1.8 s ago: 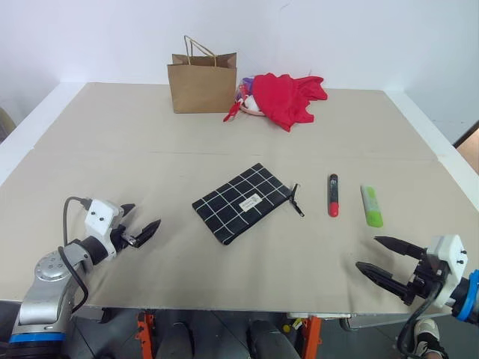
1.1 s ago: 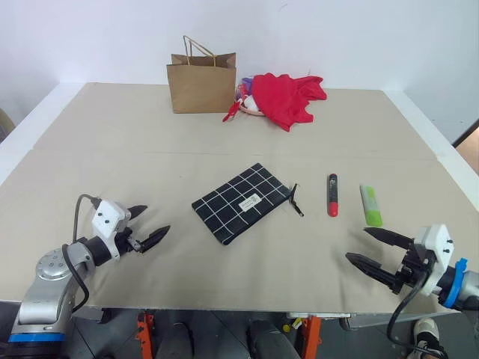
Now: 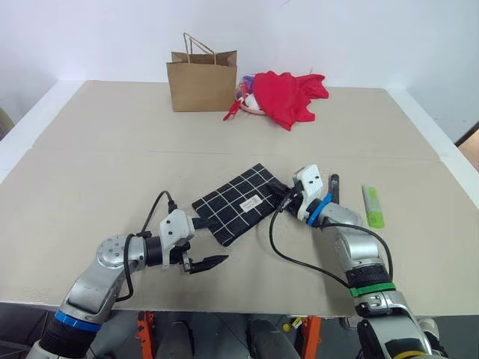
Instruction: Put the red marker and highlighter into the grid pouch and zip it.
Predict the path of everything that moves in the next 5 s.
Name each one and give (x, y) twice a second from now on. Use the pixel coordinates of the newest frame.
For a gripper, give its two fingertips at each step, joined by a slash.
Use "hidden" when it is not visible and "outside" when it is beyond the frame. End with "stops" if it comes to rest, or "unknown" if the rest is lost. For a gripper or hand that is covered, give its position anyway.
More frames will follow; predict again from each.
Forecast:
black grid pouch: (242, 203) (244, 204) (245, 204) (240, 198) (235, 196) (237, 197) (240, 197) (244, 196) (245, 194) (250, 200) (254, 206)
left gripper: (217, 221)/(229, 256) (223, 209)/(229, 246) (239, 206)/(242, 243) (232, 214)/(234, 230) (225, 217)/(225, 221) (225, 215)/(222, 220) (227, 214)/(223, 220) (229, 212)/(224, 218) (230, 210)/(225, 217) (232, 213)/(227, 219) (234, 215)/(229, 221)
right gripper: (266, 185)/(269, 182) (267, 186)/(269, 183) (268, 186)/(270, 183) (266, 175)/(274, 169) (273, 187)/(289, 175) (275, 207)/(294, 188) (266, 203)/(277, 190) (242, 207)/(247, 199) (221, 209)/(222, 206) (261, 203)/(270, 203) (301, 197)/(318, 199)

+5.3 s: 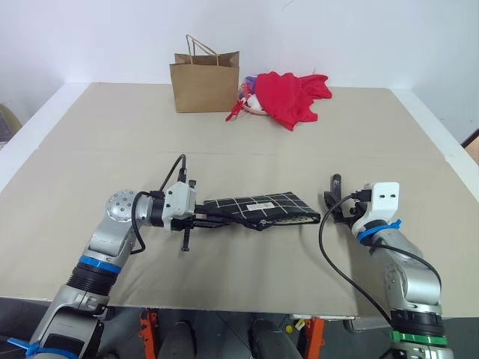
black grid pouch: (256, 209) (257, 208) (260, 213) (261, 216) stops
red and black marker: (337, 196) (329, 194) (328, 180) (316, 236) (305, 230) (293, 228) (289, 227) (289, 227) (288, 226) hidden hidden
green highlighter: hidden (377, 208) hidden (379, 207) (379, 207) (378, 207) (379, 208) (382, 209) (360, 191) (327, 214) (316, 239)
left gripper: (236, 217)/(231, 223) (237, 213)/(232, 219) (236, 217)/(232, 223) (235, 223)/(231, 229) (237, 227)/(231, 234) stops
right gripper: (325, 193)/(347, 197) (324, 200)/(335, 197) (331, 192)/(338, 186) (328, 247)/(333, 235) (326, 237)/(335, 226) (363, 219)/(387, 213) (374, 210)/(401, 211) (366, 210)/(391, 208) (354, 199)/(368, 191) (329, 226)/(338, 210) (319, 250)/(326, 234)

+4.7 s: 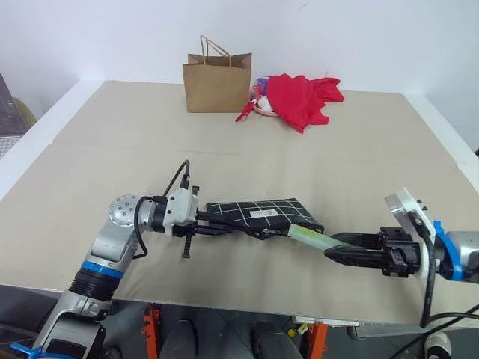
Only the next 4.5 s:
red and black marker: hidden hidden (292, 223) hidden (287, 218) (285, 214) hidden hidden hidden hidden
green highlighter: (320, 241) (313, 238) (306, 235) (292, 231) (280, 227) (275, 220) hidden hidden hidden hidden
left gripper: (239, 224)/(234, 230) (239, 225)/(234, 232) (240, 227)/(234, 233) (241, 227)/(235, 233) (240, 227)/(235, 234) (238, 219)/(232, 226) (238, 214)/(233, 221) (239, 216)/(233, 222) (238, 219)/(233, 225) (234, 214)/(231, 228)
right gripper: (324, 253)/(330, 236) (316, 248)/(323, 232) (307, 243)/(315, 228) (291, 239)/(301, 224) (301, 250)/(304, 225) (295, 262)/(296, 222) (270, 251)/(275, 221) (280, 235)/(284, 220) (315, 224)/(317, 217) (326, 217)/(329, 206)

